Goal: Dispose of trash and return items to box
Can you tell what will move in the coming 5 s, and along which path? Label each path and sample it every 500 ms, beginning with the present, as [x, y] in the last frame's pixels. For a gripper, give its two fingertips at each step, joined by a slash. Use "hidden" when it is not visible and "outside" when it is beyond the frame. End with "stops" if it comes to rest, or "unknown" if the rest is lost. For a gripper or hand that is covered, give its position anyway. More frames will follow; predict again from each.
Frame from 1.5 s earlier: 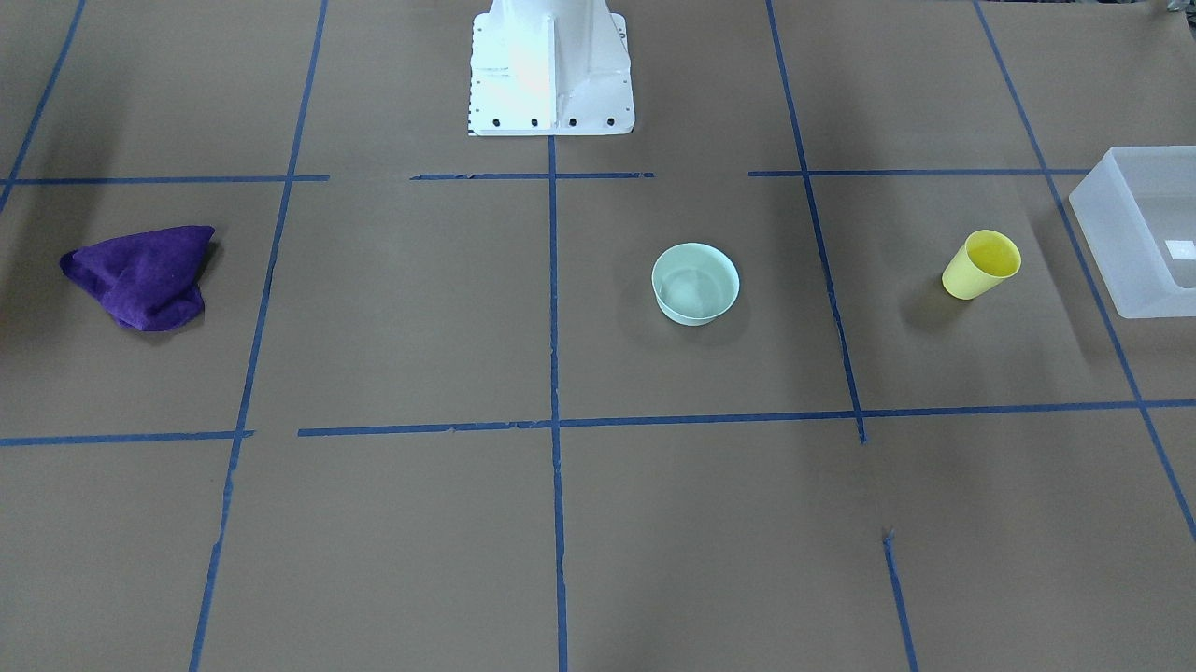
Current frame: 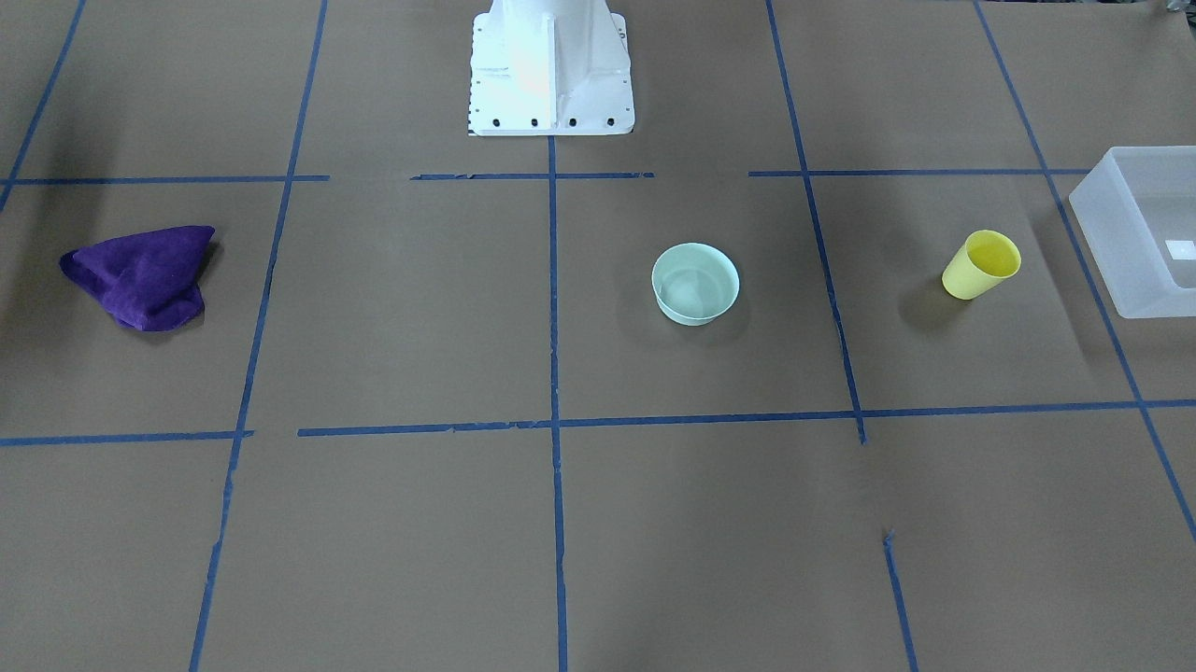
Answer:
yellow cup: [981, 263] [981, 263] [981, 263] [981, 263] [981, 263] [979, 260] [1001, 253] [1101, 247] [1194, 243] hidden [1190, 271]
robot's left gripper: outside outside outside/[1140, 229] [1119, 262]/[1054, 252] [1037, 264]/[1008, 262] [1017, 266]/[1003, 265] [1008, 246]/[1006, 246] [1129, 230]/[1127, 229] outside outside outside

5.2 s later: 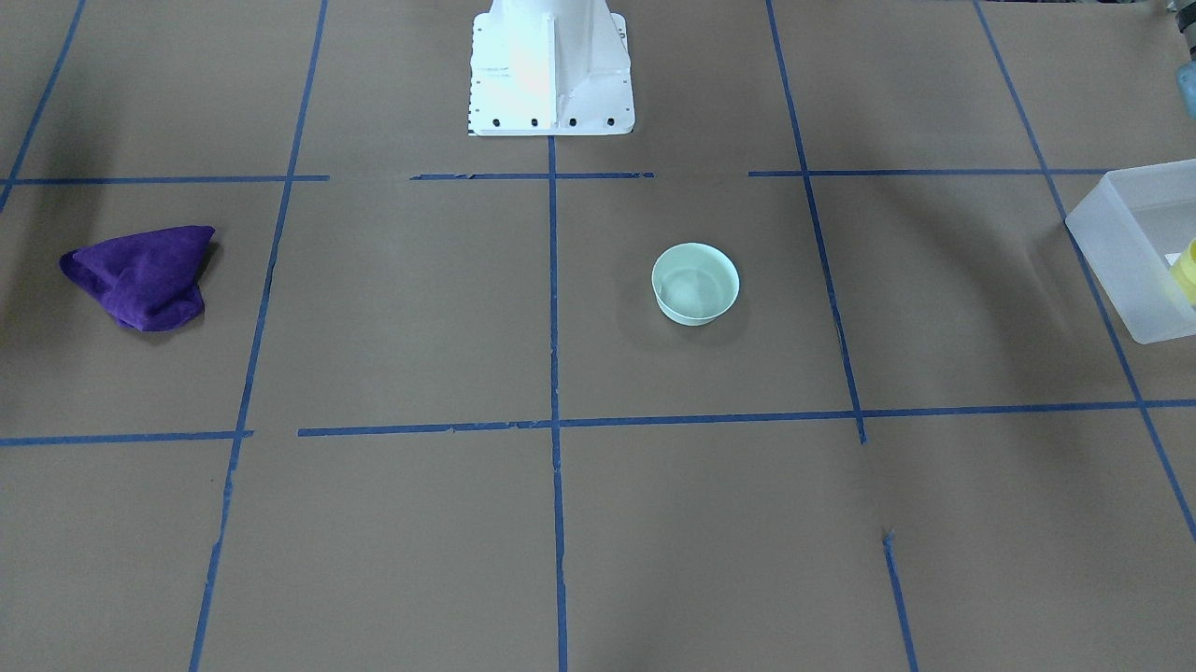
purple cloth: [144, 276] [144, 276] [144, 276] [144, 276] [144, 276] [144, 276] [144, 276] [128, 276] [94, 274] [59, 273] hidden
robot's right gripper: outside outside outside outside [104, 235]/[24, 257] [125, 252]/[56, 276] [138, 253]/[76, 275] [136, 258]/[96, 274] [116, 262]/[112, 263] [28, 232]/[24, 233] outside

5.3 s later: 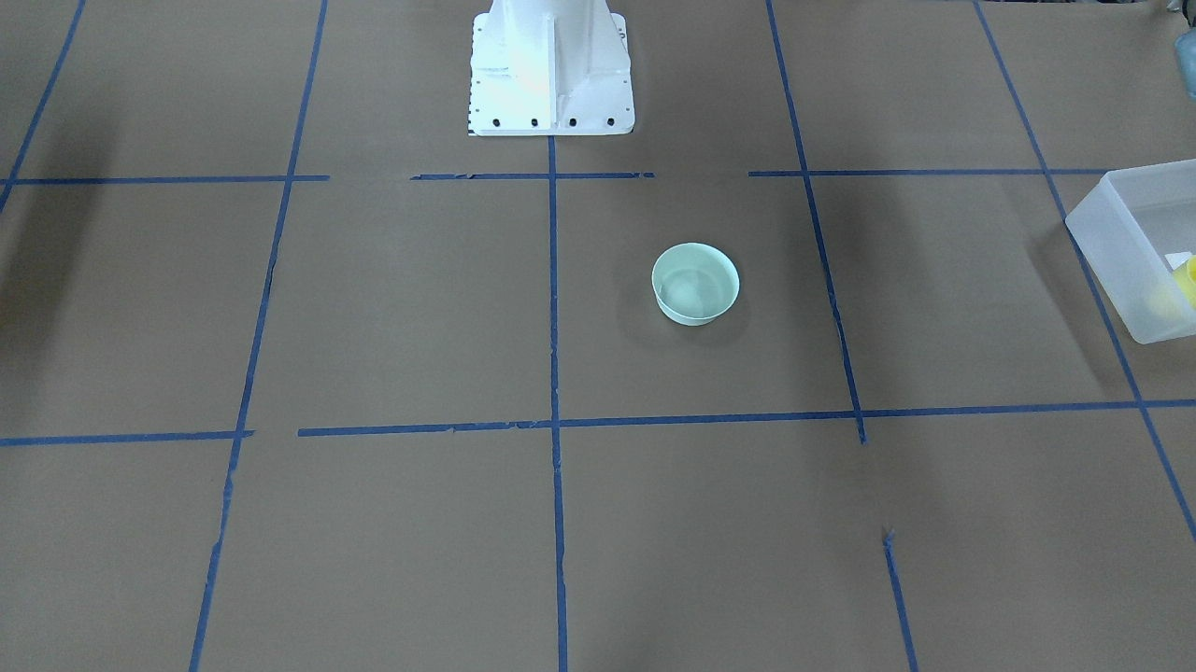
pale green bowl: [695, 284] [695, 284] [695, 284] [695, 284] [695, 284] [695, 284] [695, 284] [751, 285] [829, 286] [907, 287] [1000, 260]
robot's left gripper: outside outside outside/[1175, 263] [1063, 282]/[979, 263] [874, 276]/[810, 271] [795, 285]/[742, 283] [755, 278]/[713, 278] [737, 278]/[717, 278] [748, 272]/[747, 272] [947, 288]/[945, 288] outside

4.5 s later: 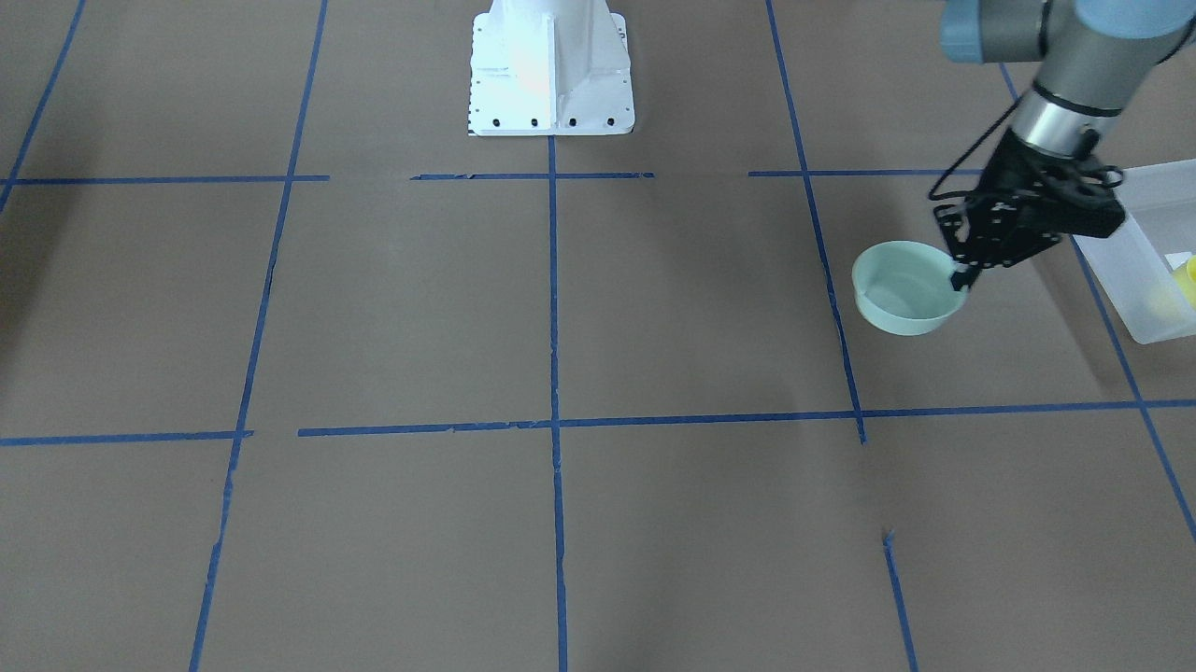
pale green bowl: [908, 287] [1002, 260] [1095, 232] [1188, 204] [1184, 214] [1179, 224] stops
robot's left gripper: [952, 288]/[951, 288] outside outside outside outside outside outside outside/[1193, 182] stops

